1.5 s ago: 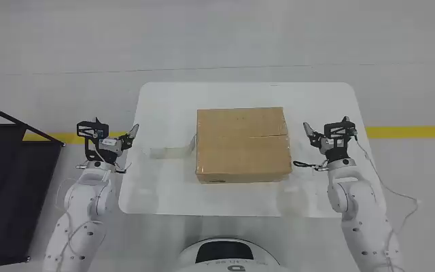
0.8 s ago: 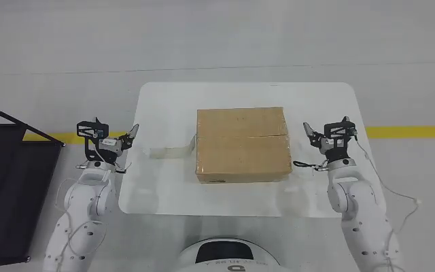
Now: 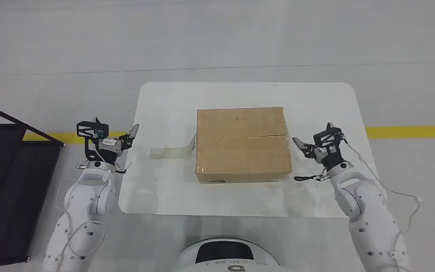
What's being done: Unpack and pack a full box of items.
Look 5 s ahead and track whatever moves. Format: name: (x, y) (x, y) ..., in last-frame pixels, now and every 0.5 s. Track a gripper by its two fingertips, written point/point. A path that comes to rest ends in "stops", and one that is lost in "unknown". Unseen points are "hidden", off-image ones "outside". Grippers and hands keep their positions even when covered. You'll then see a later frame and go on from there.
cardboard box: (243, 145) (243, 145) (243, 145) (243, 153) stops
robot's right gripper: (290, 140)/(328, 124) (290, 158)/(313, 129) (292, 172)/(310, 140) (294, 183)/(310, 151) (304, 168)/(322, 139) (292, 169)/(306, 139) (283, 183)/(297, 150) (284, 181)/(297, 149) (292, 173)/(307, 140) (277, 153)/(294, 123) (270, 134)/(294, 109)

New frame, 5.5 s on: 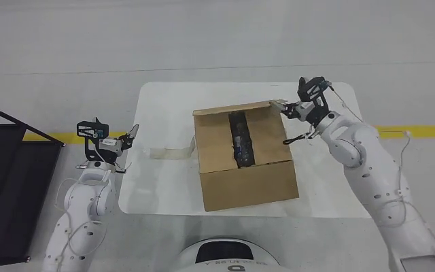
cardboard box: (244, 154) (244, 154) (244, 154) (244, 151) (244, 146) (244, 143) (245, 149) stops
robot's right gripper: (268, 105)/(300, 80) (246, 85)/(278, 60) (265, 142)/(277, 101) (266, 137)/(283, 100) (264, 90)/(301, 67) (251, 86)/(285, 68) (254, 103)/(284, 86) (267, 109)/(293, 93) (267, 113)/(290, 96) (251, 139)/(260, 114) (238, 150)/(245, 127)

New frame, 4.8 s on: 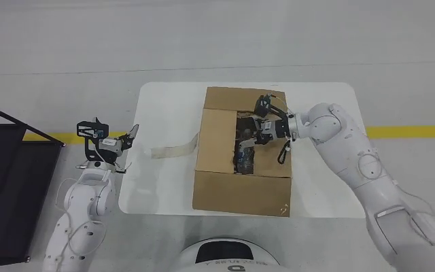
cardboard box: (244, 150) (244, 150) (244, 150) (243, 150) (233, 147) (226, 144) stops
clear water bottle: (245, 150) (245, 150) (245, 150) (245, 150) (239, 148) stops
robot's left gripper: (95, 120)/(140, 127) (95, 120)/(140, 127) (95, 120)/(140, 127) (95, 120)/(140, 127) (95, 120)/(140, 127) (95, 120)/(140, 127) (95, 120)/(140, 127) (92, 109)/(142, 118) (174, 102)/(204, 133) (188, 105)/(208, 137) (225, 115)/(235, 149)
robot's right gripper: (242, 148)/(249, 123) (231, 157)/(236, 133) (227, 151)/(224, 125) (207, 161)/(202, 127) (189, 170)/(192, 139) (205, 148)/(203, 116) (259, 132)/(265, 102) (276, 141)/(282, 110) (276, 141)/(282, 110) (278, 142)/(286, 114) (276, 154)/(283, 129)

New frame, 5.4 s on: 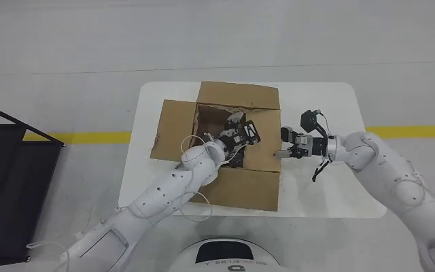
robot's left gripper: (237, 111)/(252, 144) (251, 107)/(269, 142) (279, 100)/(295, 138) (272, 83)/(294, 118) (181, 83)/(225, 103) (141, 89)/(189, 106) (101, 93)/(145, 102) stops
robot's right gripper: (274, 156)/(280, 132) (280, 150)/(284, 128) (333, 134)/(341, 111) (338, 160)/(346, 123) (318, 161)/(321, 116) (302, 154)/(303, 109) (248, 154)/(259, 115) (244, 164)/(256, 130) (235, 153)/(254, 132) (232, 148)/(255, 132) (229, 148)/(251, 134)

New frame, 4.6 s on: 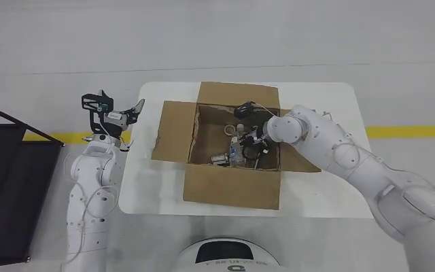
clear water bottle: (239, 146) (238, 145) (237, 142) (245, 134) (253, 130) (297, 127) (355, 131) (345, 149) (330, 150) stops
robot's right gripper: (231, 147)/(254, 132) (229, 148)/(251, 134) (234, 139)/(243, 132) (232, 130)/(238, 123) (254, 130)/(259, 119) (310, 107)/(313, 97) (370, 120)/(373, 117) (341, 143)/(346, 142) (331, 141)/(337, 140) (327, 140)/(339, 138) (339, 117)/(357, 110)

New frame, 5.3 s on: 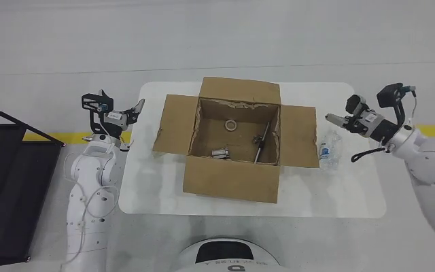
robot's right gripper: (325, 118)/(349, 100) (280, 143)/(307, 114) (271, 151)/(299, 117) (246, 143)/(265, 108) (239, 146)/(251, 121) (246, 143)/(258, 123) (248, 144)/(255, 131) (249, 138)/(252, 133) (246, 132)/(246, 131) (242, 160)/(249, 133) (243, 158)/(248, 139)

